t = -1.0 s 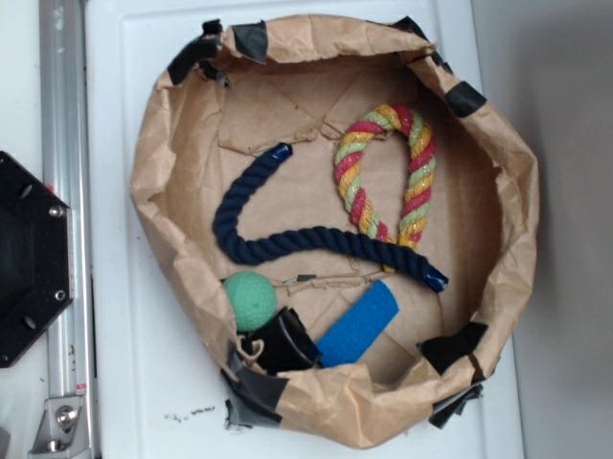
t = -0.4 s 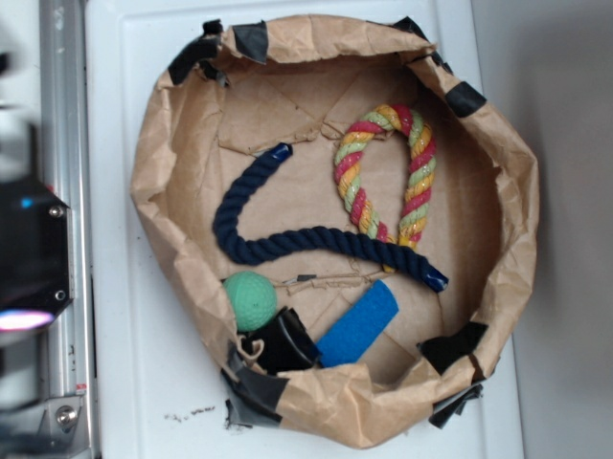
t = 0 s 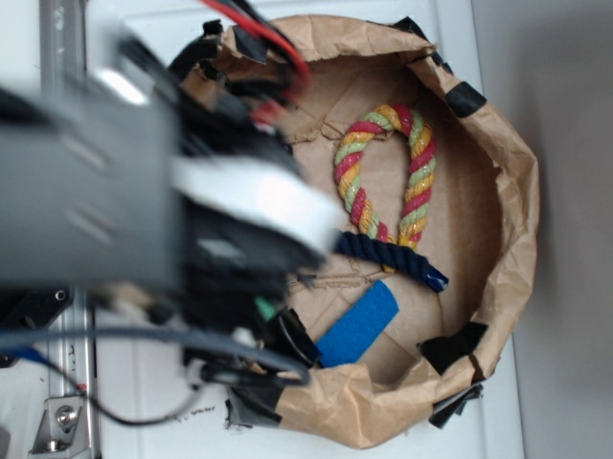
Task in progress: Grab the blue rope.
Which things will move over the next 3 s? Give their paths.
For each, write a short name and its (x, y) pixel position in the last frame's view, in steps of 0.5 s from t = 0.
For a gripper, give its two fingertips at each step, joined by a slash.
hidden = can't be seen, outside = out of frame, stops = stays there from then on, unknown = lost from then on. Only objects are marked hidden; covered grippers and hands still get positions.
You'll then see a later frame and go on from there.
dark blue rope: (305, 232) (305, 232) (306, 232) hidden hidden hidden (297, 196)
blue sponge: (357, 325) (356, 327) (348, 326) (338, 323) (333, 322) (328, 320) (326, 319)
multicolored rope: (386, 177) hidden hidden hidden hidden hidden (369, 196)
robot gripper: (225, 163)/(216, 296) (362, 189)/(352, 301) (417, 222)/(409, 290) (412, 241)/(407, 271) (397, 228)/(393, 258) (384, 212)/(380, 241) (376, 184)/(373, 214)

